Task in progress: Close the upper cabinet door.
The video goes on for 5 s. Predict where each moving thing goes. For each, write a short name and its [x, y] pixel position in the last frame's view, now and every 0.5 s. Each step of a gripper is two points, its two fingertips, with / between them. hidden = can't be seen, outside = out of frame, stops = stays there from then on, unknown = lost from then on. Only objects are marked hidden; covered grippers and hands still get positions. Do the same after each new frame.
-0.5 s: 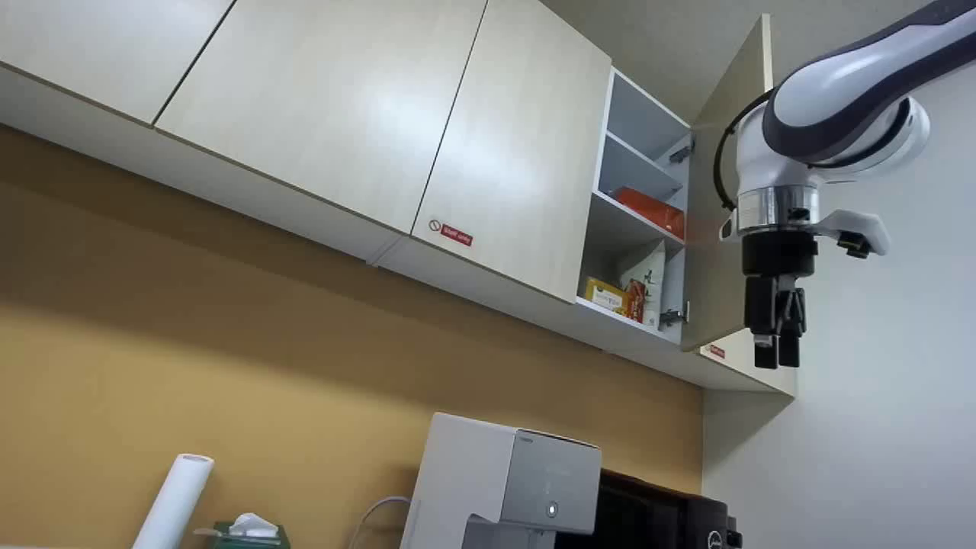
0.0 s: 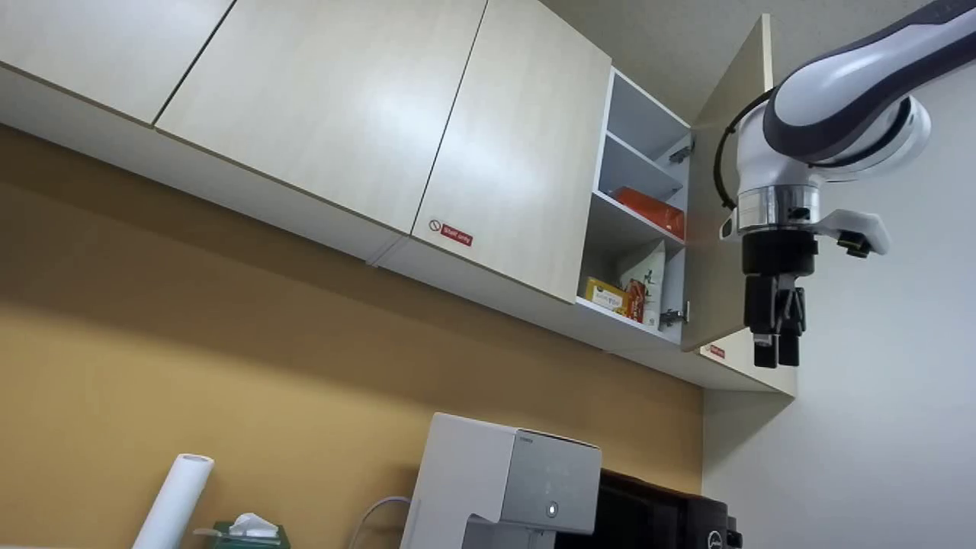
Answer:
light wood cabinet door: [730, 200] [730, 200] [730, 200] [730, 200] [730, 200] [730, 200] [730, 200] [726, 198] [714, 197] [697, 197] [682, 199]
gripper: [785, 364]/[765, 366] [780, 354]/[756, 358] [776, 288]/[737, 290] [802, 255]/[753, 257] [801, 261]/[746, 260] [799, 268]/[743, 263] [796, 271]/[750, 265] [769, 260]/[762, 259] [739, 256]/[738, 256] [699, 265]/[699, 265] [667, 264]/[667, 264]

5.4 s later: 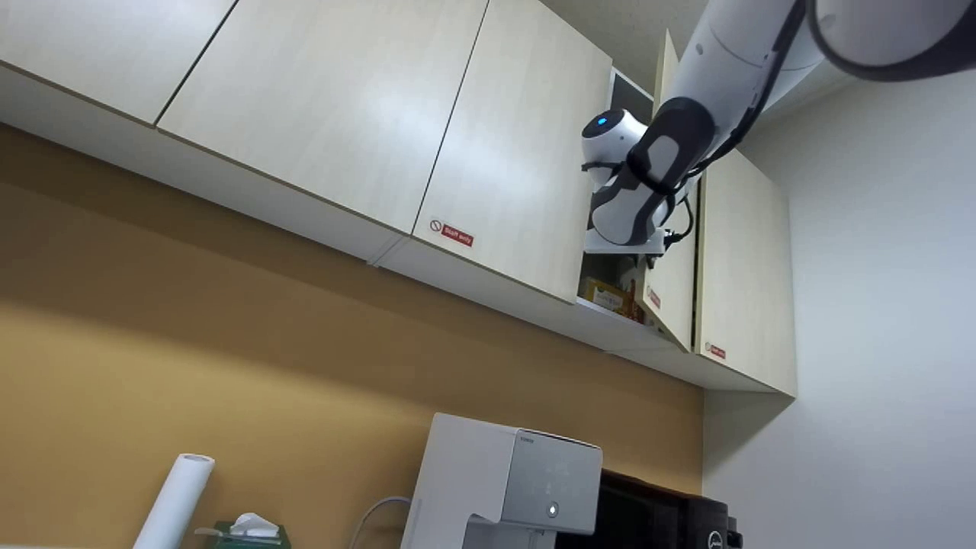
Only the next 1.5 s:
light wood cabinet door: [674, 201] [664, 205] [651, 207] [645, 210]
gripper: [643, 266]/[643, 266] [628, 268]/[628, 268] [607, 284]/[590, 282] [606, 290]/[568, 281]

